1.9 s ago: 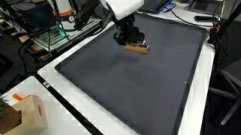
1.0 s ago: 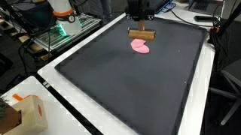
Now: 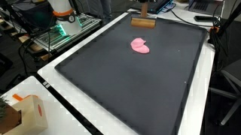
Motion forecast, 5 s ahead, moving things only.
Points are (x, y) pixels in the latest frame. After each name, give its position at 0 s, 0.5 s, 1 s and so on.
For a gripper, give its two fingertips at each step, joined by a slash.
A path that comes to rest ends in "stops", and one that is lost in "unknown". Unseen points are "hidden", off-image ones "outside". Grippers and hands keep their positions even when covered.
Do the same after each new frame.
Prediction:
wooden hand roller: (143, 19) (143, 20) (143, 21) (146, 18) (148, 15) (149, 18) (149, 21) (150, 23) (150, 25) stops
gripper: (142, 3)/outside (142, 5)/(143, 1) (142, 5)/(143, 1) outside outside outside/(151, 2) (153, 4)/(152, 7) (153, 8)/(153, 11) (153, 9)/(154, 13) (154, 9)/(154, 13) (155, 8)/(156, 12)

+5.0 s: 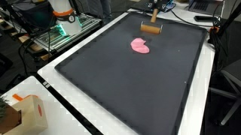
wooden hand roller: (152, 25) (153, 24) (158, 19) (157, 18) (152, 17) (147, 17) (145, 18) (145, 18) (144, 21) (142, 28) (138, 33)
gripper: (155, 8)/(156, 12) (157, 6)/(157, 10) outside/(162, 2) outside outside outside outside outside (150, 1)/(147, 1) (149, 12)/(143, 11) (143, 20)/(137, 18)

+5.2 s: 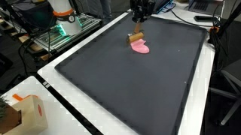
wooden hand roller: (136, 35) (137, 38) (138, 39) (138, 40) (141, 41) (144, 43) (146, 44) (144, 43) (142, 42) (138, 40) (133, 38)
gripper: (142, 23)/(136, 20) (143, 27)/(136, 24) (143, 27)/(136, 25) (143, 28)/(137, 26) (145, 29)/(138, 27) (148, 31)/(141, 30) (150, 32)/(143, 31) (147, 31)/(140, 29) (139, 32)/(132, 29) (138, 31)/(132, 28) (131, 28)/(124, 24)

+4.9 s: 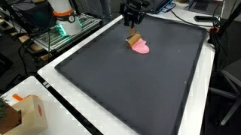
wooden hand roller: (133, 38) (133, 38) (135, 35) (139, 27) (141, 22) (141, 22) (137, 22) (134, 27) (133, 37) (132, 44) (130, 48)
gripper: (132, 28)/(126, 25) (131, 28)/(125, 25) (134, 24)/(128, 21) (137, 15)/(130, 12) (139, 6)/(132, 4) (138, 7)/(131, 5) (133, 6)/(127, 1) (127, 17)/(124, 9) (124, 31)/(123, 21) (122, 39)/(122, 29) (121, 43)/(122, 33)

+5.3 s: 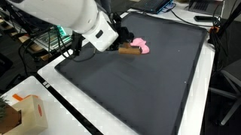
wooden hand roller: (130, 49) (130, 49) (134, 46) (139, 36) (140, 28) (140, 25) (139, 24) (138, 25) (141, 25) (146, 24) (148, 25)
gripper: (120, 44)/(121, 34) (121, 44)/(122, 34) (125, 41)/(126, 31) (131, 29)/(131, 19) (135, 16)/(132, 7) (137, 10)/(134, 4) (138, 10)/(134, 5) (138, 10)/(133, 5) (141, 11)/(137, 7) (147, 9)/(143, 7) (150, 11)/(146, 10)

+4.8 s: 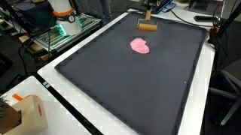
wooden hand roller: (147, 24) (149, 26) (149, 27) (149, 27) (150, 28) (151, 28) (153, 28) (153, 27) (153, 26) (152, 23) (151, 17)
gripper: (149, 10)/(145, 9) (151, 12)/(148, 11) (151, 13)/(149, 13) (151, 15)/(150, 15) (152, 14)/(152, 15) (153, 15)/(153, 15) (156, 15)/(156, 14) (158, 14)/(158, 13) (156, 13)/(155, 11) (153, 5)/(149, 4) outside

